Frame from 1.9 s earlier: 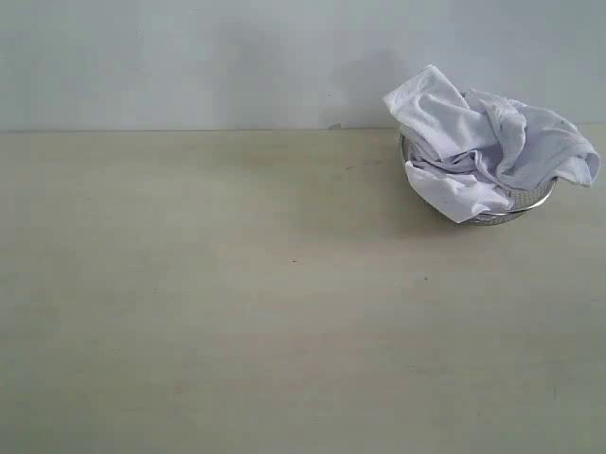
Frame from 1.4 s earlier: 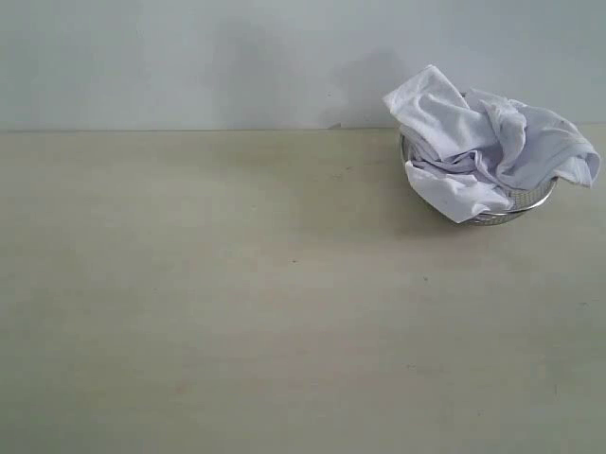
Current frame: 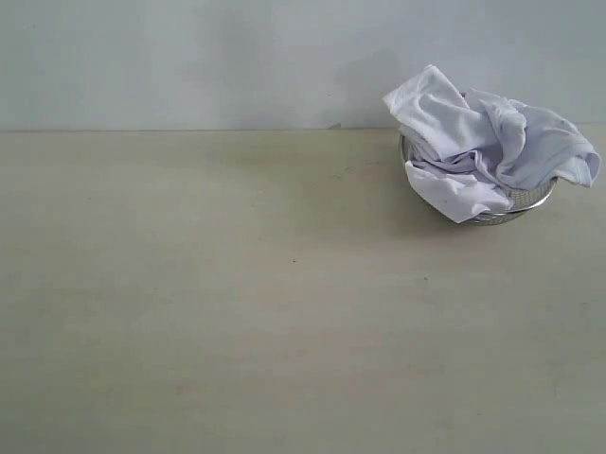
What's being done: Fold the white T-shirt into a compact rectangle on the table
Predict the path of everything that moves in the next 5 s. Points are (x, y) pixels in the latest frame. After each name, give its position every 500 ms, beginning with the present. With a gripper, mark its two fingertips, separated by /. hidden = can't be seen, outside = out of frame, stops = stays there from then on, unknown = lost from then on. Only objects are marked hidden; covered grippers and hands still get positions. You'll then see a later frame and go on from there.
white T-shirt: (488, 147) (488, 147) (488, 147) (488, 147) (488, 147) (488, 140) (491, 109) (468, 84) (407, 76) (326, 147) (323, 183)
robot's right gripper: outside outside outside (522, 60)/(560, 71) (492, 90)/(533, 101) (489, 127)/(525, 133) (517, 63)/(520, 64) outside outside outside outside

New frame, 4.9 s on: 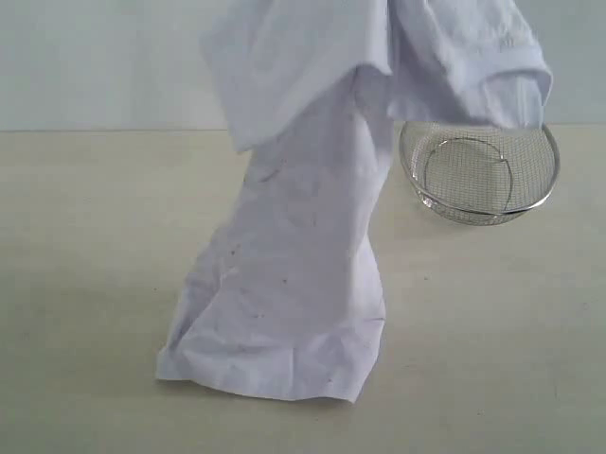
white T-shirt: (322, 180) (327, 194) (327, 194) (326, 195) (324, 198) (296, 245) (276, 275) (276, 269) stops
robot's left gripper: outside outside outside outside outside outside (39, 47)/(43, 45) (127, 107)/(130, 106) (191, 161)/(194, 160) (204, 183)/(207, 182) (182, 200)/(224, 186)
robot's right gripper: outside outside outside outside outside (330, 74)/(332, 75) (265, 143)/(270, 144) (287, 142)/(326, 133) (283, 164)/(321, 159) (276, 202)/(301, 197) (287, 198)/(288, 198)

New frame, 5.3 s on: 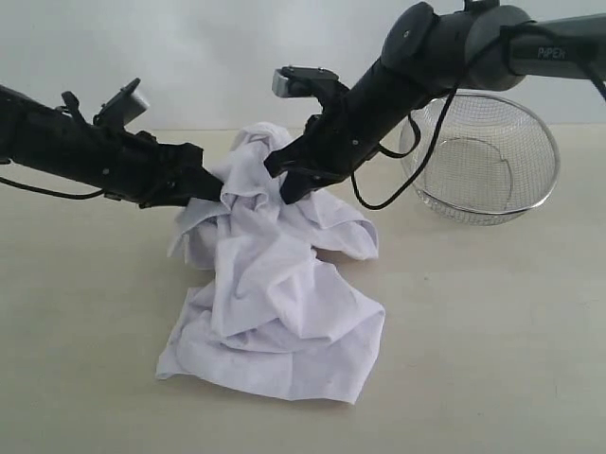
white T-shirt: (275, 270) (266, 265) (248, 236) (251, 238) (255, 240) (260, 247) (260, 250) (260, 254) (263, 250) (270, 241) (275, 242)
robot's left gripper: (206, 198)/(226, 191) (178, 173)/(181, 172) (142, 137)/(145, 136) (121, 146)/(124, 145) (184, 150)/(187, 150) (246, 121)/(248, 120) (259, 127)/(261, 126) (261, 140)/(263, 139) (213, 127)/(229, 121) (221, 157)/(238, 153) (227, 196)/(229, 196)
robot's right gripper: (284, 197)/(284, 197) (277, 167)/(277, 167) (299, 95)/(300, 95) (345, 64)/(346, 64) (294, 62)/(294, 62) (259, 72)/(300, 72) (239, 99)/(283, 112) (234, 137)/(252, 143) (329, 130)/(330, 130) (347, 83)/(361, 84) (321, 75)/(342, 77)

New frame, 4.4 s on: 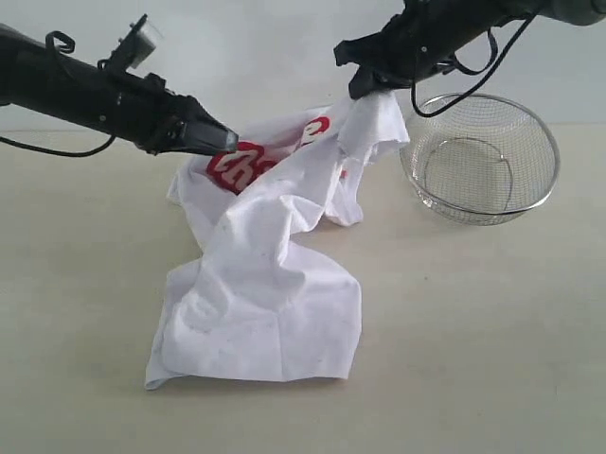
white T-shirt: (270, 241) (274, 242) (278, 242) (280, 242) (281, 243) (282, 244) (282, 243) (283, 242) (287, 243) (291, 244) (292, 246)
robot's left gripper: (221, 149)/(239, 144) (230, 191)/(232, 190) (214, 212)/(216, 212) (197, 245)/(199, 245) (194, 289)/(196, 289) (207, 284)/(209, 284) (222, 274)/(224, 274) (223, 274)/(225, 274) (223, 279)/(225, 278) (224, 262)/(226, 261) (242, 320)/(245, 320)
robot's right gripper: (352, 92)/(357, 92) (321, 73)/(346, 76) (315, 147)/(315, 147) (329, 210)/(329, 211) (227, 250)/(274, 253) (230, 279)/(277, 270) (241, 298)/(259, 294) (250, 252)/(251, 252) (404, 249)/(404, 249) (418, 261)/(453, 253) (368, 223)/(368, 223)

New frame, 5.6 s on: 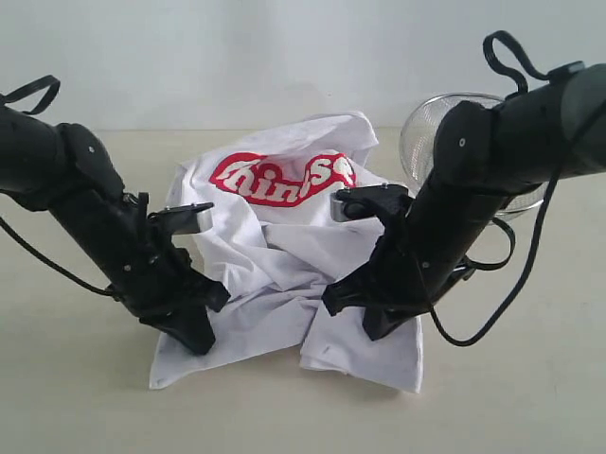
white T-shirt: (292, 249) (286, 258) (280, 272) (273, 295) (268, 302) (268, 303) (268, 303) (268, 303) (268, 303) stops
robot's left gripper: (209, 348)/(212, 349) (176, 370)/(179, 370) (136, 406)/(140, 407) (89, 429)/(93, 430) (55, 414)/(59, 415) (105, 172)/(109, 172) (176, 166)/(178, 166) (184, 180)/(186, 180) (192, 194)/(194, 194) (181, 195)/(183, 195) (123, 190)/(125, 190)
robot's right gripper: (369, 335)/(369, 335) (388, 359)/(389, 359) (399, 366)/(399, 366) (459, 379)/(459, 379) (473, 358)/(473, 357) (352, 208)/(353, 208) (346, 239)/(346, 239) stops

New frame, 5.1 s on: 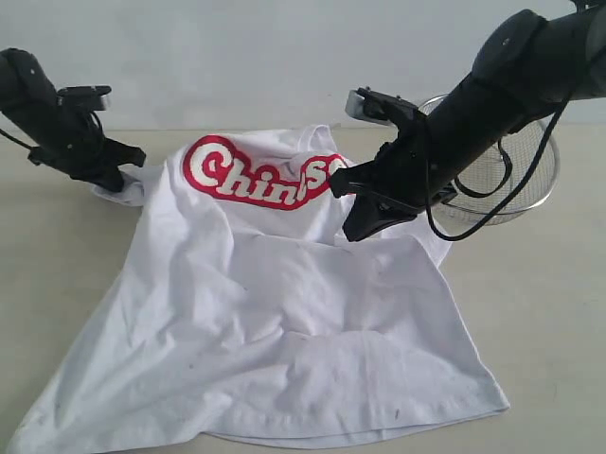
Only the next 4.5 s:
robot's left gripper: (112, 190)/(115, 190) (79, 156)/(82, 156) (89, 144)/(92, 144) (126, 151)/(152, 143) (161, 179)/(165, 179) (119, 184)/(156, 180) (112, 187)/(151, 182) (136, 195)/(140, 194) (154, 172)/(157, 171) (253, 250)/(255, 250)
robot's right gripper: (346, 237)/(346, 237) (343, 237)/(343, 237) (317, 226)/(317, 226) stops

